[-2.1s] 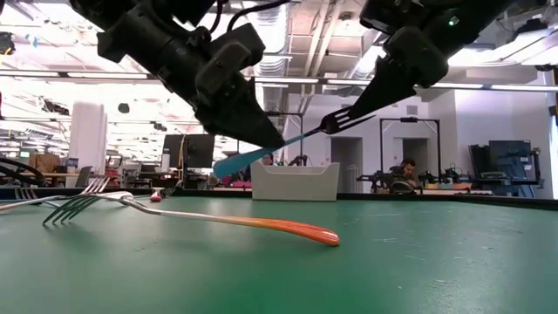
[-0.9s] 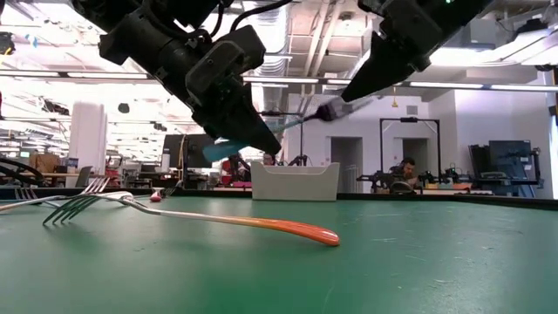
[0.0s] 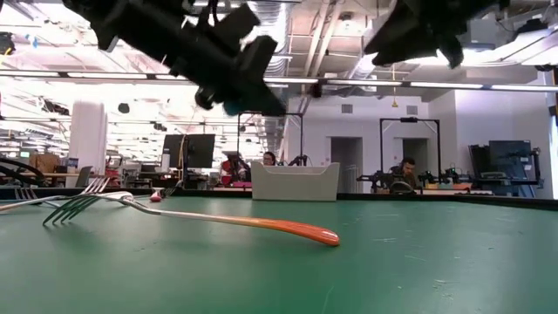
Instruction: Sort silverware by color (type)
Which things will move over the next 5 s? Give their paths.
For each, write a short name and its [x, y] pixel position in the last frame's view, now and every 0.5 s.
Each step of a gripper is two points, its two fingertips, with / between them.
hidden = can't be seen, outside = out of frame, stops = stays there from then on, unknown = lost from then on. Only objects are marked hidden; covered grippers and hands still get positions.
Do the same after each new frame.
blue-handled fork: [286, 95] [305, 54] [302, 46] [306, 68] [312, 100] hidden hidden hidden hidden hidden hidden
robot's left gripper: [283, 113]/[283, 113] [305, 72]/[305, 72] [313, 54]/[313, 54] [301, 103]/[303, 102] [256, 162]/[260, 163] [239, 172]/[243, 175] [232, 167]/[235, 169] [176, 160]/[166, 157] [153, 138]/[136, 133] [139, 213]/[120, 214] [169, 210]/[166, 211]
robot's right gripper: [364, 55]/[372, 64] [314, 29]/[322, 57] [311, 34]/[313, 45] [307, 63]/[308, 64] [308, 94]/[309, 94] [310, 147]/[311, 146] [308, 142]/[316, 140] [280, 102]/[286, 109] [293, 120]/[297, 132] [316, 96]/[319, 111] [298, 134]/[302, 148]

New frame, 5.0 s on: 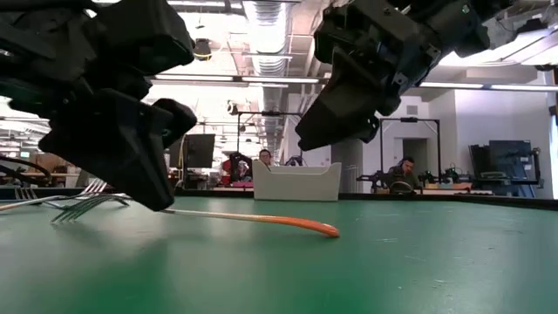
orange-handled fork: [197, 215] [202, 213] [201, 212] [218, 207] [247, 186] [276, 166] [304, 146] [410, 121] [507, 108] hidden hidden
robot's left gripper: [169, 210]/[166, 211] [184, 201]/[168, 209] [166, 214]/[155, 219] [174, 212]/[174, 212] [268, 152]/[268, 152] [272, 151]/[272, 151] [279, 148]/[279, 148] [276, 111]/[278, 110] [282, 78]/[286, 75] [291, 69]/[296, 65] [291, 70]/[296, 65]
robot's right gripper: [298, 134]/[302, 148] [289, 114]/[289, 132] [286, 111]/[287, 130] [286, 111]/[286, 129] [295, 129]/[295, 144] [294, 144]/[294, 150] [302, 157]/[302, 158] [384, 128]/[384, 128] outside outside outside

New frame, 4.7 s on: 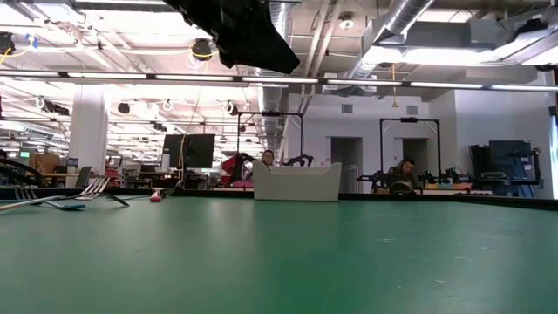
robot's left gripper: [291, 69]/[296, 65] [291, 70]/[296, 65] [293, 68]/[298, 63] [292, 69]/[297, 64] [292, 69]/[297, 64] [288, 77]/[292, 73] [287, 77]/[292, 73] [287, 77]/[292, 74] [287, 77]/[292, 73] [269, 93]/[273, 91] [258, 93]/[262, 90]
robot's right gripper: outside outside outside outside outside outside outside outside outside [543, 71]/[542, 71] [444, 93]/[443, 94]

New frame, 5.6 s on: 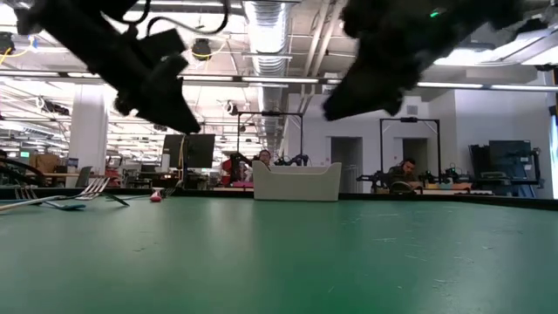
red-handled fork: [159, 194] [159, 194] [159, 194] [161, 192] [157, 171] [136, 117] [131, 88] [148, 88] [149, 92] [153, 87] [161, 74]
robot's left gripper: [193, 132]/[200, 131] [163, 168]/[180, 167] [148, 194]/[167, 194] [156, 200]/[164, 201] [164, 178]/[169, 178] [141, 117]/[143, 114] [136, 101]/[135, 98] [156, 94]/[154, 93] [155, 95]/[153, 94] [151, 95]/[149, 96] [160, 81]/[158, 82]
robot's right gripper: [325, 113]/[327, 121] [298, 126]/[306, 140] [283, 161]/[294, 174] [279, 162]/[290, 175] [279, 162]/[289, 175] [273, 150]/[283, 162] [239, 50]/[239, 78] [237, 46]/[237, 80] [237, 51]/[238, 83] [248, 62]/[248, 93] [241, 54]/[241, 86]

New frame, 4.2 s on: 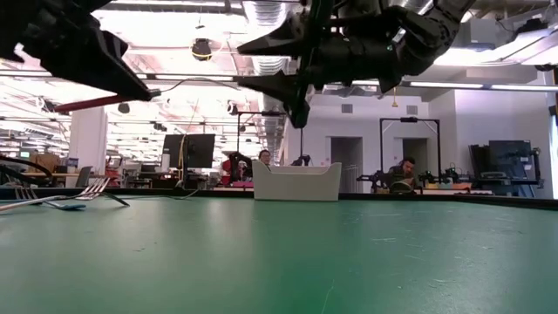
red-handled fork: [148, 94] [156, 82] [164, 73] [172, 87] [176, 103] [176, 103] [129, 80] [63, 49] hidden hidden hidden
robot's left gripper: [151, 97]/[148, 97] [152, 93]/[150, 94] [163, 75]/[161, 76] [168, 82]/[166, 81] [191, 73]/[183, 65] [215, 94]/[207, 86] [210, 82]/[210, 81] [83, 44]/[83, 44] outside outside outside
robot's right gripper: [240, 50]/[240, 82] [245, 60]/[244, 93] [241, 52]/[240, 79] [241, 73]/[240, 74] [244, 90]/[244, 91] [244, 89]/[244, 89] [242, 85]/[241, 89] [246, 95]/[247, 107] stops

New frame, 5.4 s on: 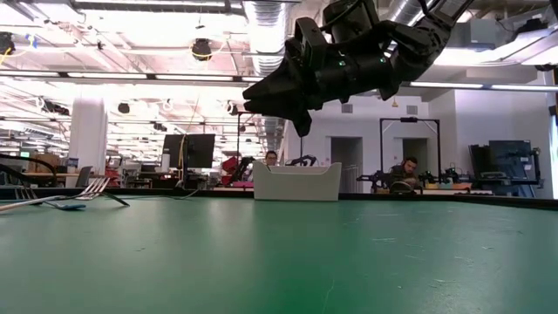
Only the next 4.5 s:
pale grey-blue fork: [160, 196] [160, 196] [160, 196] [160, 196] [160, 196] [160, 196] [171, 182] [197, 146] [224, 110] [237, 98]
robot's left gripper: outside [21, 85]/[24, 85] [98, 148]/[104, 145] [147, 157]/[154, 157] [160, 178]/[166, 179] [152, 199]/[158, 202] [159, 201]/[159, 201] [207, 131]/[207, 131] [236, 83]/[236, 83] [252, 87]/[252, 87]
robot's right gripper: [245, 94]/[247, 106] [248, 77]/[250, 90] [266, 74]/[267, 85] [273, 93]/[274, 103] [274, 95]/[275, 105] [274, 95]/[276, 105] [273, 93]/[274, 103] [271, 96]/[279, 105] [260, 66]/[272, 87] [261, 68]/[270, 83]

